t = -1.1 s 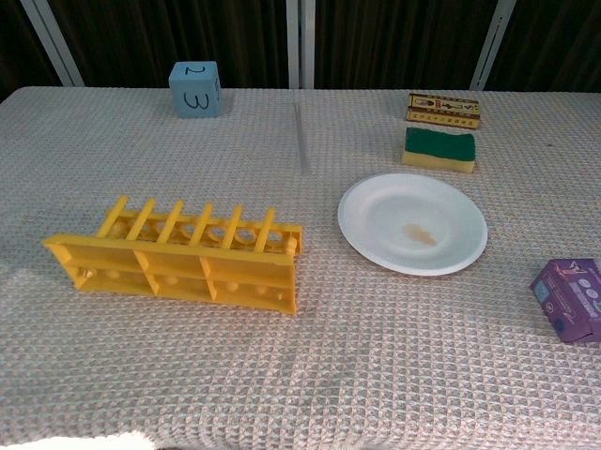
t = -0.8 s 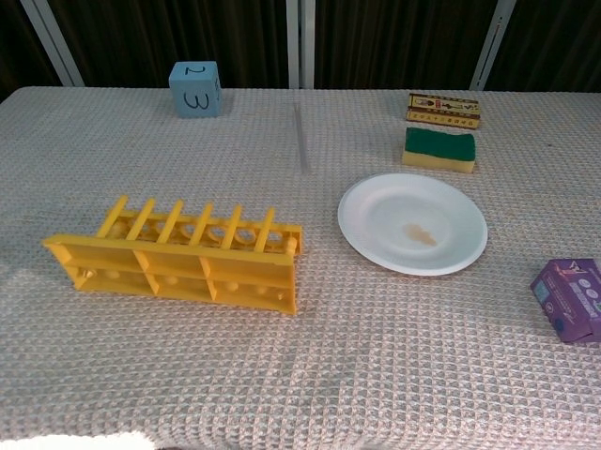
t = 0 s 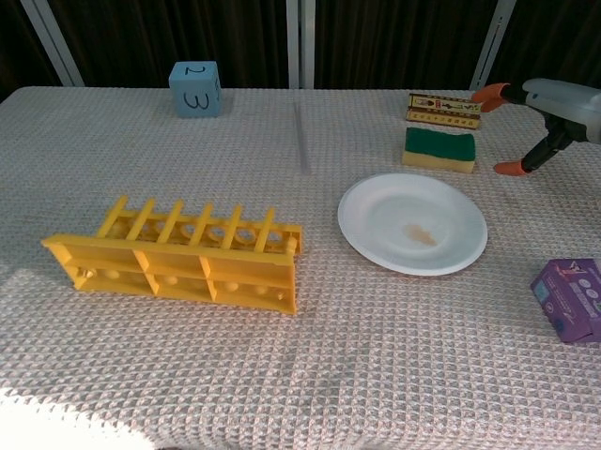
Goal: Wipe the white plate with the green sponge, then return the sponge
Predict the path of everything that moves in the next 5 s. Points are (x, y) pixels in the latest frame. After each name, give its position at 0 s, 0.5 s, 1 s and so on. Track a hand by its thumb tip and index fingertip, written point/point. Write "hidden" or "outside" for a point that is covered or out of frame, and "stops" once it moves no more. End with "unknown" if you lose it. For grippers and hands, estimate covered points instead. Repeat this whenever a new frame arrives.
green and yellow sponge: (439, 150) (439, 150) (439, 150) (438, 150) (439, 143) (453, 120) (476, 147) (458, 183) (453, 200) (441, 212) (427, 210)
white plate: (412, 224) (412, 224) (412, 224) (412, 224) (412, 224) (412, 224) (412, 224) (412, 224) (412, 225) (405, 227) (393, 230)
robot hand with orange fingertips: (496, 169)/(481, 110) (454, 168)/(447, 125) (452, 170)/(446, 132) (449, 164)/(444, 132) (449, 156)/(444, 129) (463, 134)/(450, 107) (491, 160)/(468, 135) (477, 189)/(449, 170) (473, 201)/(443, 187) (458, 212)/(428, 199) (442, 211)/(413, 197)

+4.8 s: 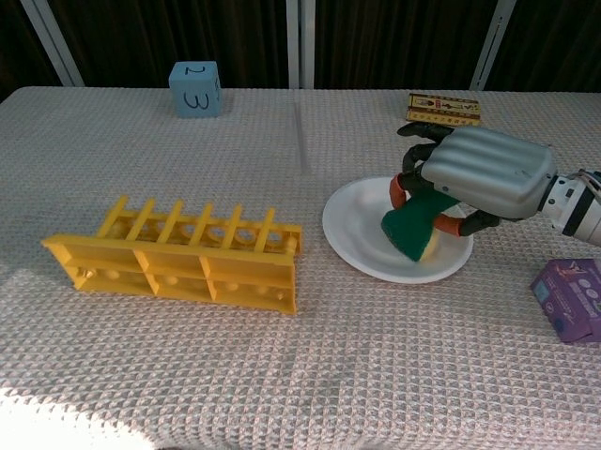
green and yellow sponge: (422, 220) (434, 195) (388, 216) (372, 225) (426, 205) (391, 203) (401, 228) (444, 201) (456, 138) (423, 142) (417, 143)
white plate: (397, 230) (388, 231) (376, 232) (374, 233) (376, 232) (377, 232) (379, 232) (395, 226) stops
robot hand with orange fingertips: (436, 220)/(405, 207) (453, 197)/(425, 182) (404, 213)/(376, 201) (391, 222)/(362, 210) (446, 205)/(418, 193) (411, 206)/(383, 192) (423, 228)/(393, 212) (466, 202)/(438, 187) (466, 150)/(451, 127) (432, 158)/(427, 120) (474, 132)/(461, 81)

